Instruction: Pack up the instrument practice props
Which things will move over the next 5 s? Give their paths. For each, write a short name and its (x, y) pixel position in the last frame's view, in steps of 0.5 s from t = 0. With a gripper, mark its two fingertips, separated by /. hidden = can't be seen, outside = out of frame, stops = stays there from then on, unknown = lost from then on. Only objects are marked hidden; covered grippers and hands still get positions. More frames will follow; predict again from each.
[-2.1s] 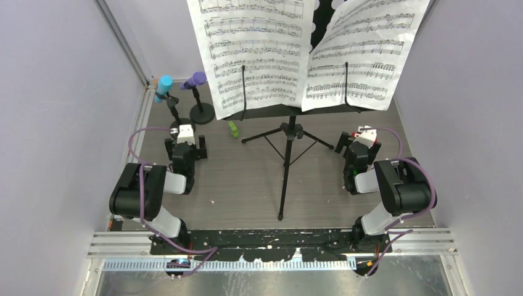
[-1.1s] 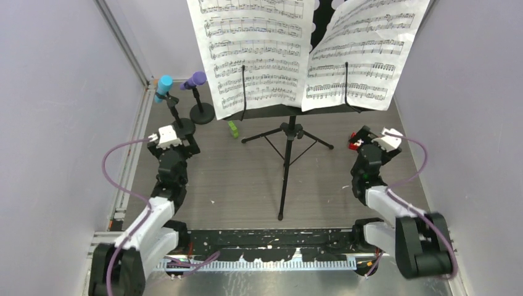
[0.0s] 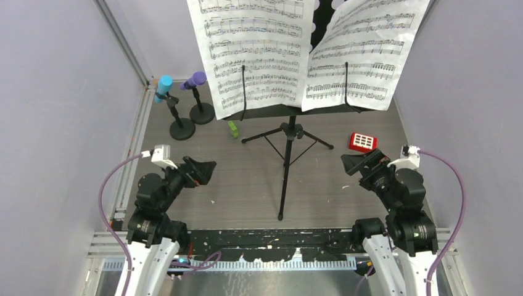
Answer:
robot's left gripper: (197, 163)/(214, 161) (207, 153)/(228, 154) (232, 171)/(256, 184) (247, 174)/(267, 197) (215, 144)/(234, 169) (192, 119)/(212, 139) (208, 97)/(234, 121) (222, 69)/(249, 90) (209, 81)/(232, 104) (202, 88)/(222, 108) (212, 81)/(233, 101)
robot's right gripper: (343, 156)/(360, 167) (329, 160)/(346, 166) (326, 169)/(347, 163) (306, 163)/(328, 149) (289, 145)/(307, 129) (267, 127)/(281, 111) (248, 109)/(263, 98) (248, 111)/(264, 101) (253, 110)/(268, 101) (243, 105)/(255, 97) (242, 103)/(254, 96)

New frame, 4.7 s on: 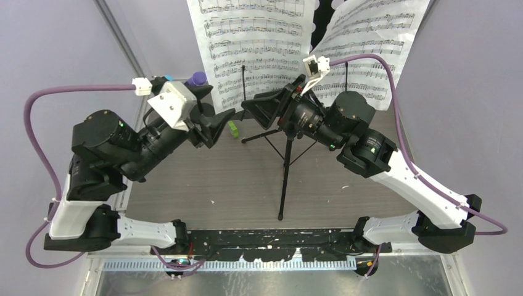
sheet music page with dense notes: (254, 52) (254, 52) (254, 52) (254, 52) (254, 52) (252, 51) (248, 50) (245, 50) (244, 50) stops
robot's left gripper: (215, 88)/(236, 108) (199, 64)/(222, 84) (196, 84)/(215, 101) (206, 99)/(222, 115) (218, 94)/(233, 109) (197, 54)/(217, 70) (209, 41)/(226, 53) (204, 59)/(223, 76) (208, 62)/(227, 81) (200, 59)/(217, 73) (211, 64)/(219, 74)
robot's right gripper: (243, 103)/(254, 96) (242, 104)/(254, 97) (238, 104)/(247, 98) (235, 100)/(241, 96) (236, 98)/(241, 95) (236, 105)/(245, 99) (238, 109)/(248, 103) (241, 110)/(251, 103) (241, 110)/(251, 103) (240, 111)/(249, 104) (238, 110)/(246, 104)

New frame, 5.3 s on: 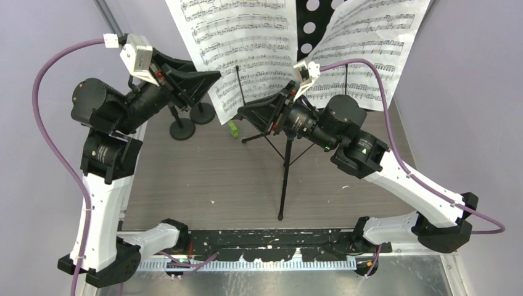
sheet music page with dense notes: (240, 50) (239, 50) (239, 50) (235, 49) (194, 76) (142, 111) (179, 136) (187, 161) (190, 167) (203, 170) (212, 172)
robot's left gripper: (215, 64)/(220, 70) (216, 65)/(219, 69) (216, 65)/(218, 68) (215, 64)/(215, 64) (170, 75)/(170, 75) (119, 106)/(119, 106) (163, 144)/(163, 144) (177, 169)/(177, 169) (174, 169)/(174, 169) (169, 174)/(182, 168) (158, 160)/(177, 150)
robot's right gripper: (239, 109)/(245, 104) (237, 100)/(242, 96) (238, 97)/(238, 97) (241, 101)/(241, 101) (245, 103)/(245, 102) (249, 104)/(249, 104) (256, 106)/(257, 105) stops

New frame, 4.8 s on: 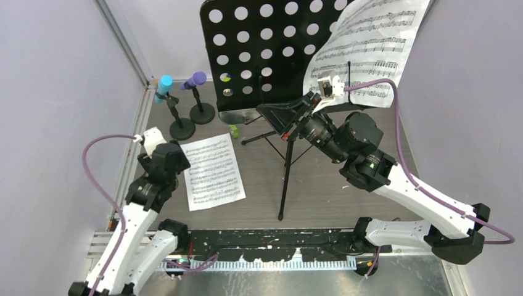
robot's left gripper: (161, 165)/(179, 156) (164, 154)/(183, 146) (145, 140)/(173, 136) (139, 120)/(163, 133) (167, 74)/(185, 92) (196, 62)/(209, 83) (245, 80)/(259, 109) (282, 77)/(300, 104) (310, 65)/(329, 93) (314, 45)/(336, 73) (330, 48)/(344, 66)
robot's right gripper: (258, 106)/(259, 106) (251, 113)/(260, 105) (270, 140)/(281, 120) (293, 155)/(308, 133) (310, 149)/(330, 131) (311, 149)/(332, 132) (308, 150)/(330, 134) (317, 149)/(339, 135) (327, 155)/(349, 140) (329, 159)/(351, 143) (338, 158)/(355, 144)

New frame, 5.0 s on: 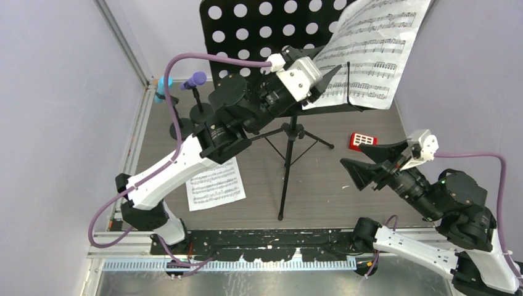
curled sheet music page: (365, 53) (369, 55) (370, 56) (371, 57) (372, 57) (375, 56) (376, 58) (349, 58) (282, 68) (214, 79) (203, 112)
black perforated tripod music stand: (304, 68) (304, 68) (304, 68) (304, 68) (304, 68) (310, 68) (325, 70) stops
robot's left gripper: (331, 49)/(343, 65) (331, 48)/(341, 60) (334, 50)/(343, 62) (334, 50)/(343, 62) (335, 51)/(342, 61) (335, 52)/(338, 57) (335, 51)/(335, 52) (315, 48)/(315, 48) (224, 39)/(224, 39) (181, 77)/(181, 77) (174, 116)/(174, 116)
robot's right gripper: (340, 157)/(357, 144) (359, 111)/(378, 102) (339, 94)/(359, 90) (333, 90)/(351, 87) (341, 88)/(345, 88) (343, 92)/(344, 92) (350, 99)/(351, 99) (350, 99)/(350, 98) (349, 98)/(350, 98) (347, 99)/(347, 99) (345, 101)/(345, 101)

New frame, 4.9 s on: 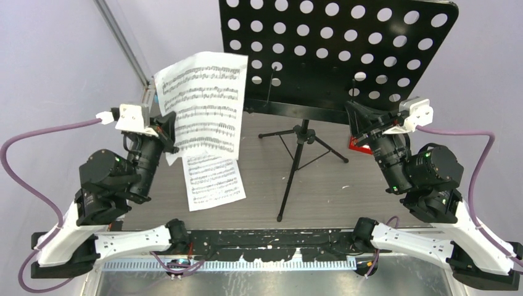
curled sheet music page: (202, 106) (207, 130) (211, 150) (224, 167) (222, 170) (218, 170) stops
robot's left gripper: (177, 110)/(177, 110) (173, 132)/(173, 132) (200, 155)/(200, 155) (213, 167)/(213, 167) (206, 169)/(206, 169) (199, 168)/(201, 167) (188, 163)/(203, 157) (168, 149)/(186, 142) (173, 150)/(192, 145) (197, 147)/(216, 148) (231, 141)/(246, 145)
robot's right gripper: (345, 100)/(345, 100) (344, 101)/(344, 101) (343, 104)/(344, 103) (340, 107)/(340, 106) (338, 108)/(339, 108) (338, 110)/(339, 109) (337, 110)/(338, 109) (335, 109)/(338, 108) (342, 105)/(359, 98) (387, 139)/(404, 128) (363, 160)/(377, 159)

